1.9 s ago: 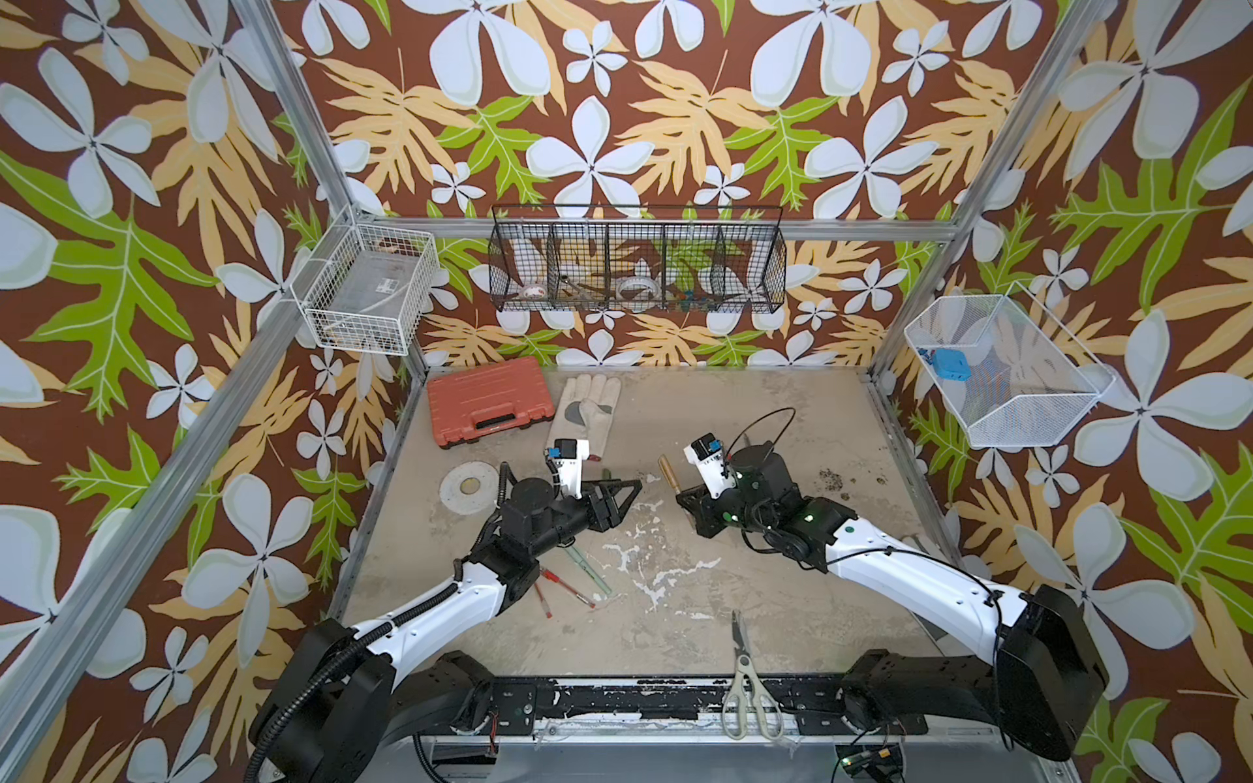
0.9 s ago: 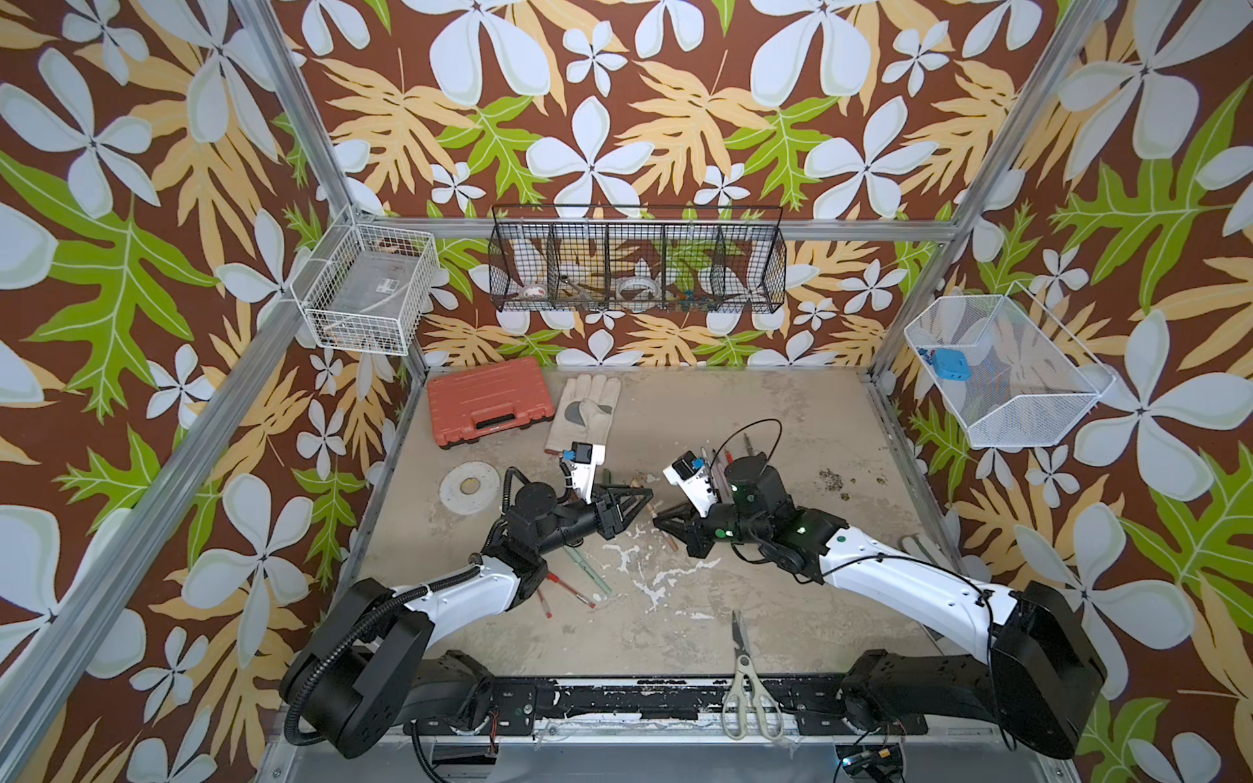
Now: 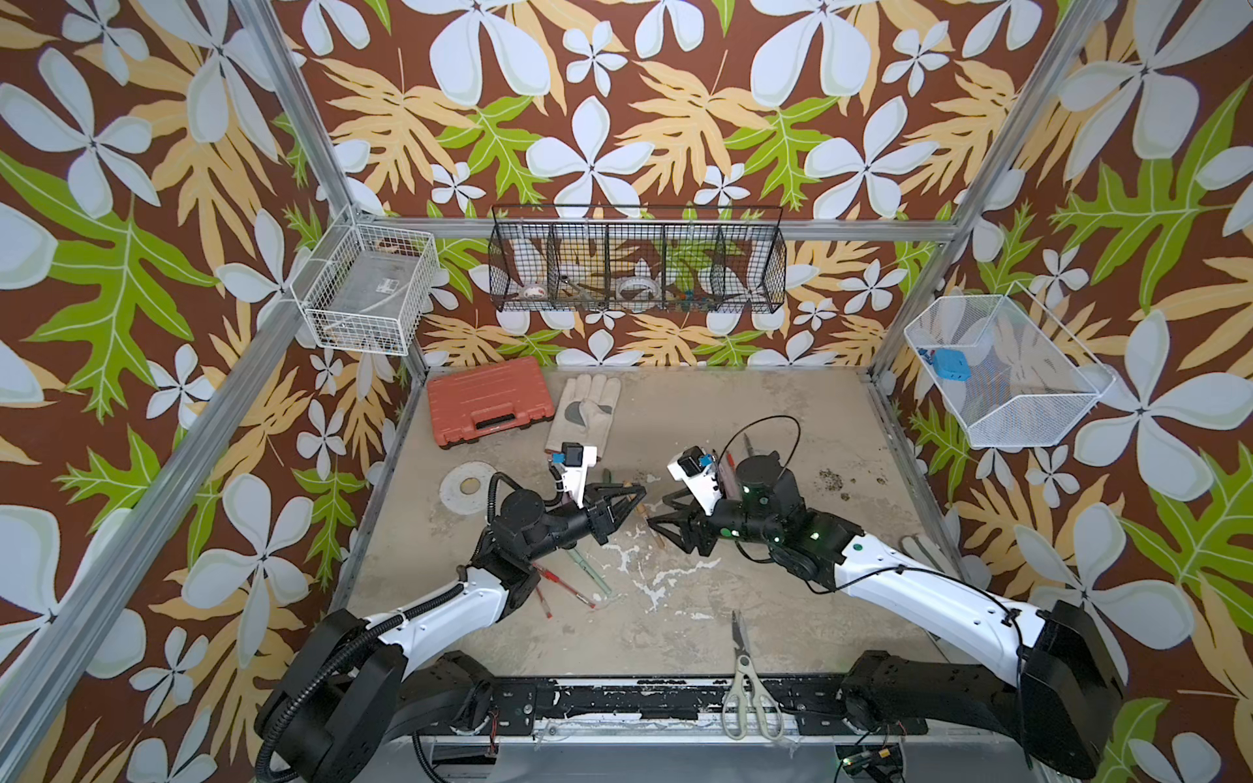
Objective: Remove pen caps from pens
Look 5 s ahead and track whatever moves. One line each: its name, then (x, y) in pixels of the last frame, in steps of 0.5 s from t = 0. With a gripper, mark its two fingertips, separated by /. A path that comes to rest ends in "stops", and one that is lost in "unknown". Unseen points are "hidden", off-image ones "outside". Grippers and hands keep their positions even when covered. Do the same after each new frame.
orange pen body: (656, 521) (655, 524) (655, 527) (656, 529) (656, 530) (647, 530) (638, 532) (634, 534) stops
orange pen cap: (640, 501) (640, 505) (642, 508) (646, 511) (646, 512) (637, 512) (627, 514) (621, 514) (615, 513) (613, 513) (603, 509)
robot's left gripper: (641, 488)/(643, 490) (642, 489)/(645, 492) (641, 489)/(644, 492) (651, 499)/(653, 503) (654, 502)/(657, 506) (641, 495)/(645, 497) (623, 497)/(627, 499) (617, 498)/(620, 500) (610, 496)/(613, 498) (606, 497)/(609, 499) (597, 496)/(600, 497)
robot's right gripper: (649, 522)/(662, 503) (654, 529)/(667, 508) (655, 532)/(667, 511) (648, 542)/(652, 529) (644, 539)/(645, 537) (638, 530)/(639, 528) (628, 534)/(629, 531) (625, 534)/(627, 532) stops

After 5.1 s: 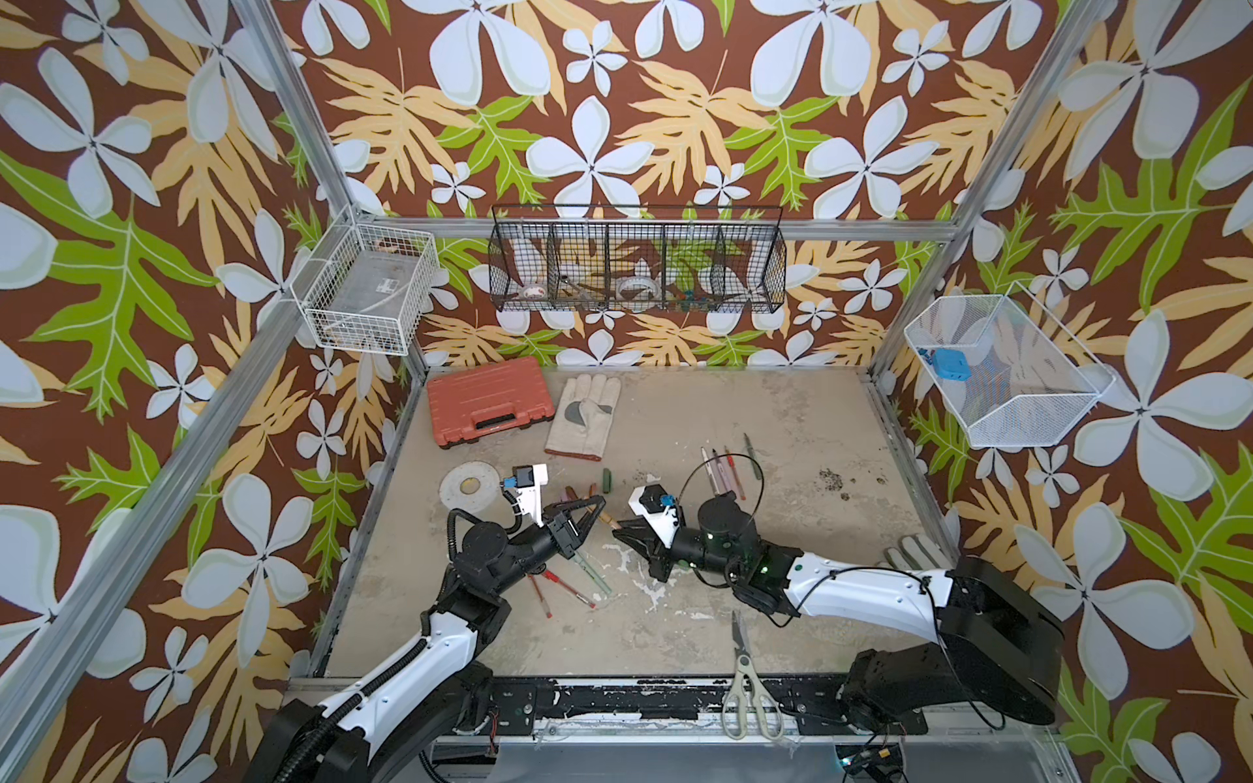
orange pen body: (626, 536) (640, 538) (656, 529) (674, 509) (704, 492) (715, 487) (715, 487) (715, 487) (716, 486) (731, 478) (756, 465)
orange pen cap: (601, 509) (583, 488) (577, 473) (592, 472) (613, 472) hidden hidden hidden (621, 472) stops
robot's left gripper: (596, 496)/(599, 497) (578, 480)/(581, 480) (564, 460)/(567, 460) (585, 467)/(589, 466) (618, 469)/(623, 468) (622, 469)/(628, 468) (622, 470)/(627, 470) (613, 473)/(628, 471) (615, 462)/(635, 461) (626, 488)/(645, 495) (633, 488)/(651, 498)
robot's right gripper: (618, 534)/(619, 532) (620, 540)/(621, 539) (664, 530)/(665, 528) (675, 518)/(676, 517) (704, 500)/(705, 499) (714, 493)/(715, 493) (712, 495)/(714, 495) (713, 494)/(715, 494) (714, 494)/(716, 494) (740, 456)/(742, 456) (764, 460)/(766, 460)

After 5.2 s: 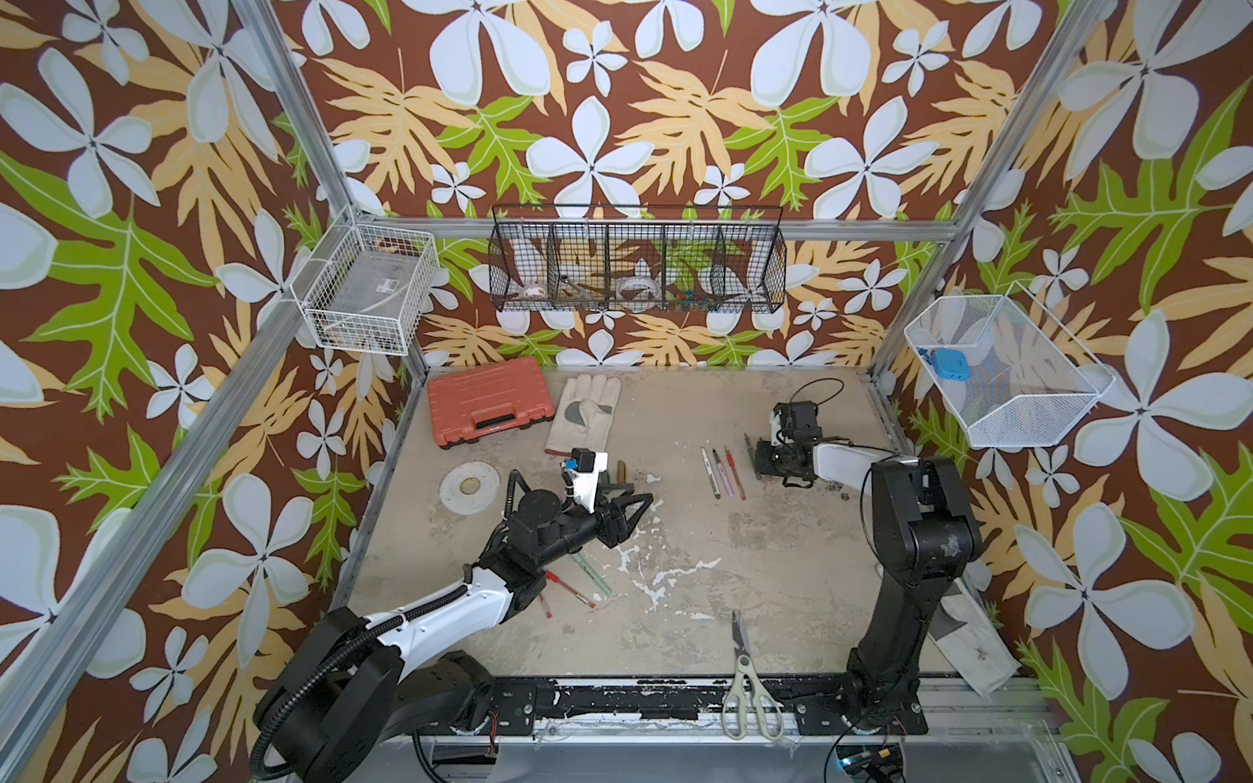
light green pen body: (589, 572) (589, 572) (589, 572) (589, 572) (589, 572) (589, 572) (593, 573) (602, 576) (603, 576) (610, 574) (626, 575)
light green pen cap: (570, 550) (570, 550) hidden hidden (570, 550) hidden hidden hidden (610, 547) hidden hidden
robot's left gripper: (634, 487)/(652, 498) (633, 485)/(650, 496) (620, 478)/(640, 484) (578, 515)/(597, 512) (548, 559)/(570, 552) (560, 561)/(581, 554) (578, 556)/(595, 552) (603, 551)/(618, 548) (585, 553)/(587, 553) (594, 569)/(595, 569) (631, 577)/(632, 577)
robot's right gripper: (762, 461)/(766, 461) (761, 458)/(779, 460) (742, 445)/(765, 444) (701, 488)/(721, 482) (694, 499)/(713, 490) stops

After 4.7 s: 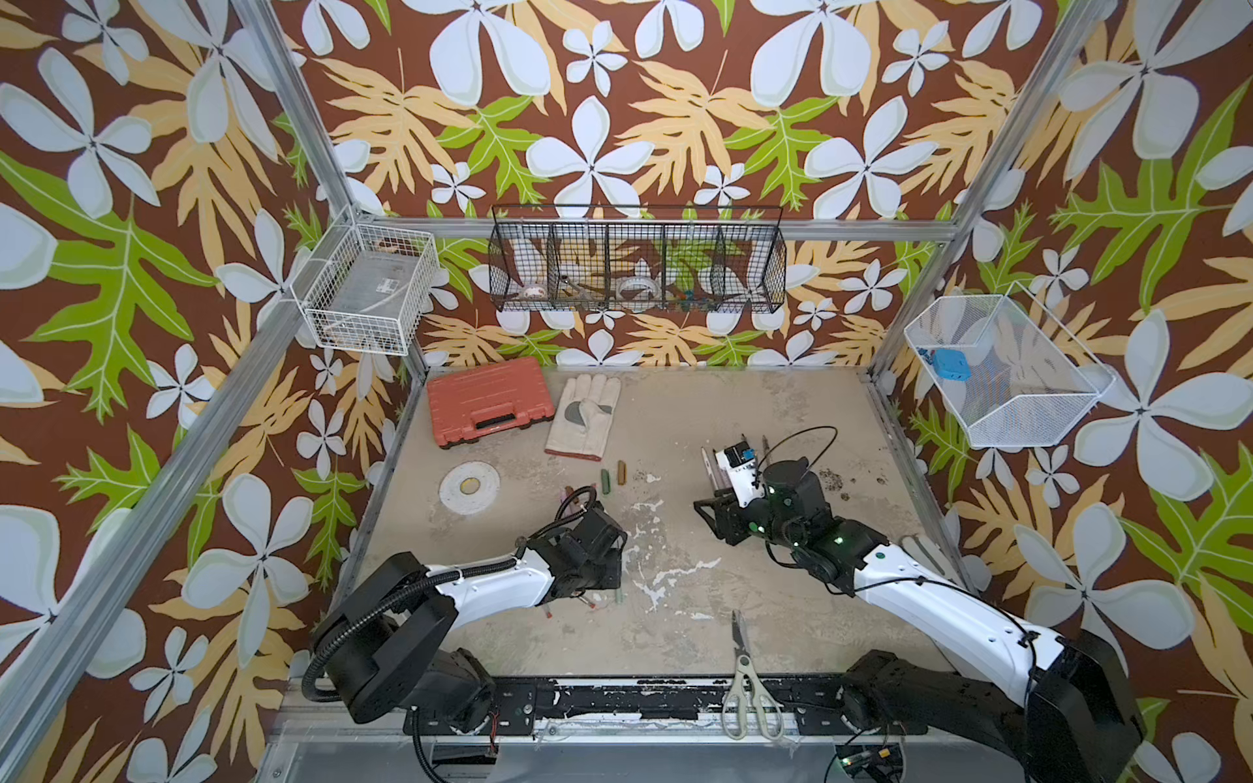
light green pen body: (615, 574) (634, 576) (634, 573) (634, 572) (634, 572) (668, 529) (675, 514) (663, 521) (659, 526) stops
light green pen cap: hidden hidden hidden (613, 548) (613, 548) (653, 507) (661, 491) (648, 500) (644, 508) stops
robot's left gripper: (611, 572)/(612, 572) (621, 562)/(622, 562) (567, 536)/(587, 531) (570, 539)/(594, 533) (568, 535)/(593, 529) (589, 505)/(618, 501) (624, 494)/(640, 497) (634, 492)/(647, 497) (634, 492)/(643, 496) (638, 496)/(643, 498) (641, 500)/(648, 503)
robot's right gripper: (695, 505)/(714, 496) (683, 521)/(701, 510) (628, 579)/(640, 563) (629, 581)/(638, 570) (634, 573)/(635, 571) (676, 533)/(677, 532) (677, 517)/(677, 516) (664, 525)/(665, 524) (650, 537)/(650, 537) stops

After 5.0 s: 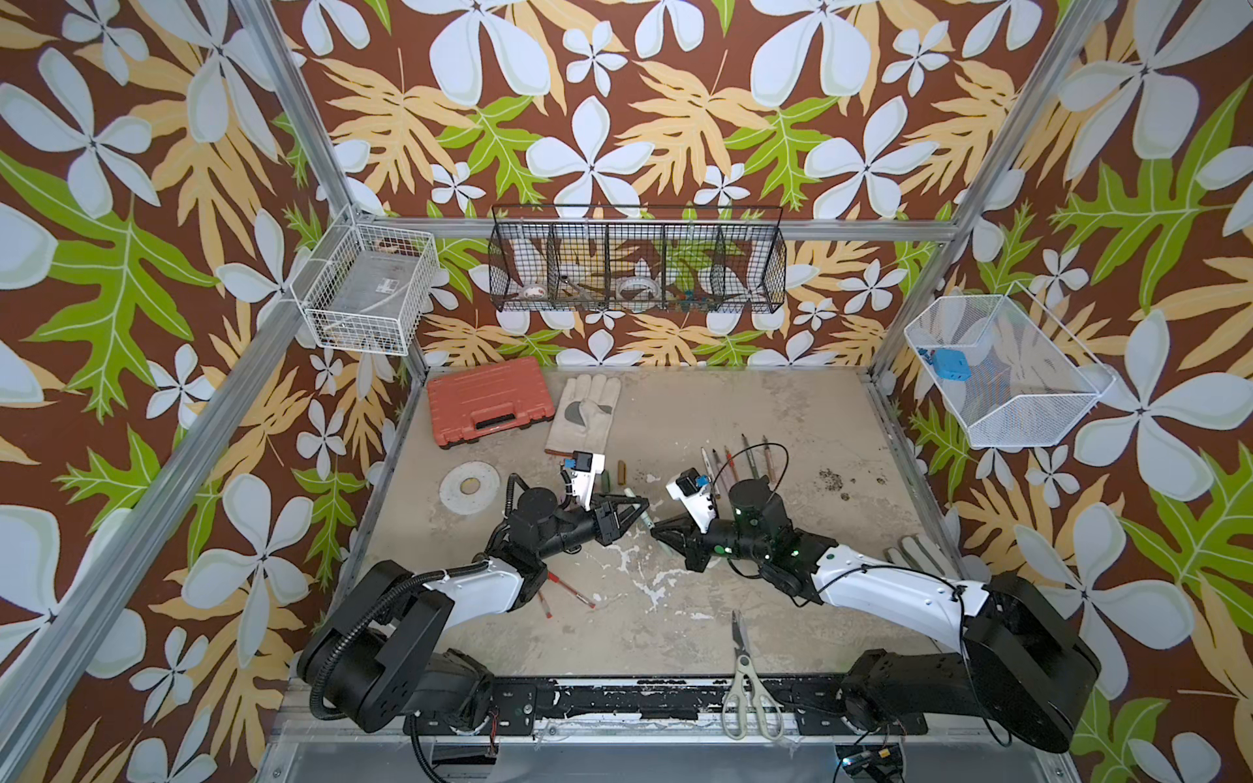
light green pen body: (656, 530) (656, 532) (656, 533) (656, 534) (655, 535) (648, 540) (650, 536) (663, 525) (703, 502) (726, 490) (730, 487)
light green pen cap: (642, 513) (643, 514) (645, 516) (646, 519) (643, 517) (630, 510) (619, 500) (610, 492) (599, 494) hidden hidden
robot's left gripper: (641, 500)/(648, 503) (646, 502)/(647, 503) (652, 509)/(655, 511) (656, 512)/(659, 514) (652, 508)/(655, 510) (639, 508)/(642, 509) (620, 493)/(623, 494) (613, 487)/(617, 488) (597, 486)/(602, 486) (596, 501)/(601, 500) (598, 510)/(603, 509)
robot's right gripper: (652, 532)/(653, 532) (650, 535)/(654, 530) (649, 538)/(656, 527) (646, 541)/(649, 536) (646, 536)/(647, 534) (639, 535)/(640, 534) (638, 547)/(640, 546) (654, 532)/(655, 530) (697, 505)/(699, 504) (725, 495)/(727, 494) (725, 496)/(727, 496)

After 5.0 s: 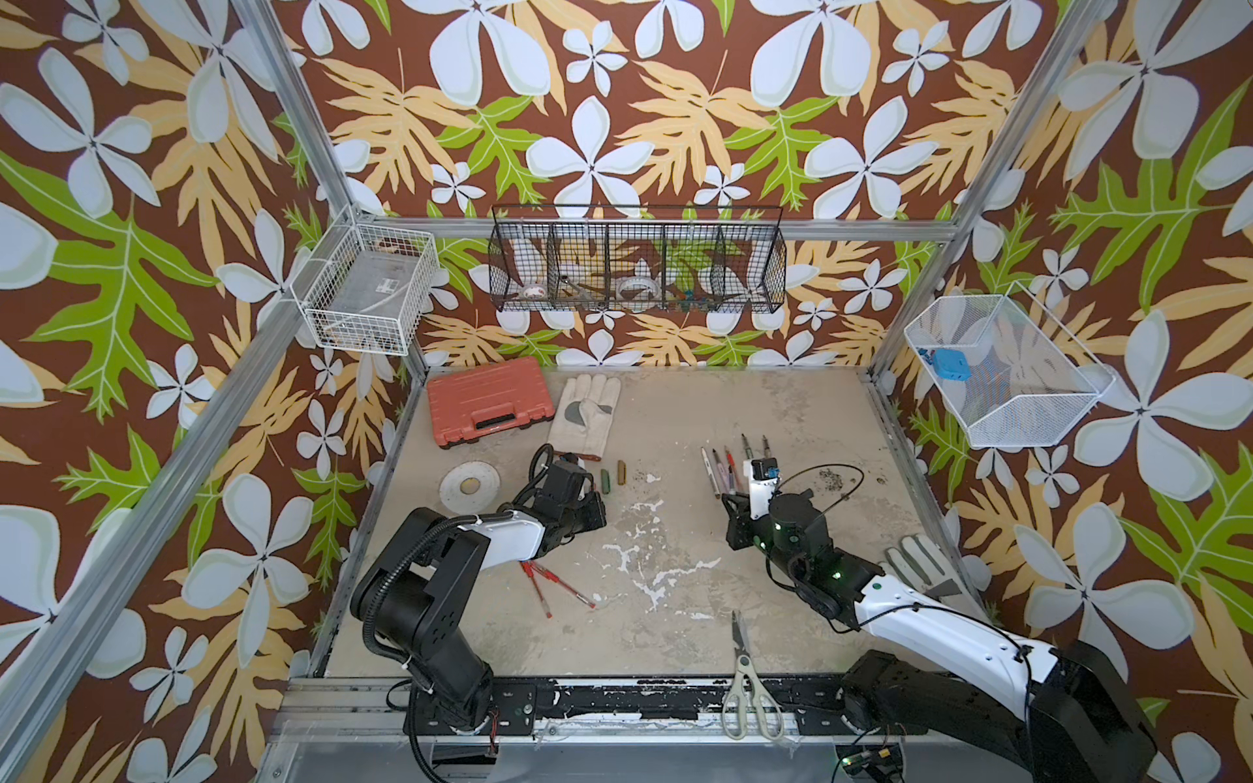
light green pen body: (730, 487) (743, 483) (774, 474) (789, 467) (789, 462) (785, 460) hidden hidden (785, 460) stops
robot's left gripper: (598, 510)/(603, 509) (597, 512)/(603, 511) (596, 508)/(610, 506) (613, 501)/(628, 503) (623, 499)/(637, 503) (625, 498)/(638, 502) (624, 497)/(637, 502) (596, 491)/(612, 491) (560, 554)/(578, 550) (540, 581)/(563, 575) (547, 591)/(568, 585)
robot's right gripper: (725, 496)/(727, 496) (731, 492)/(733, 492) (766, 479)/(768, 479) (789, 473)/(791, 473) (782, 468)/(783, 469) (776, 462)/(784, 464) (785, 435)/(800, 439) (716, 464)/(732, 461) (692, 505)/(707, 498) (695, 503)/(711, 496) (702, 503)/(718, 496)

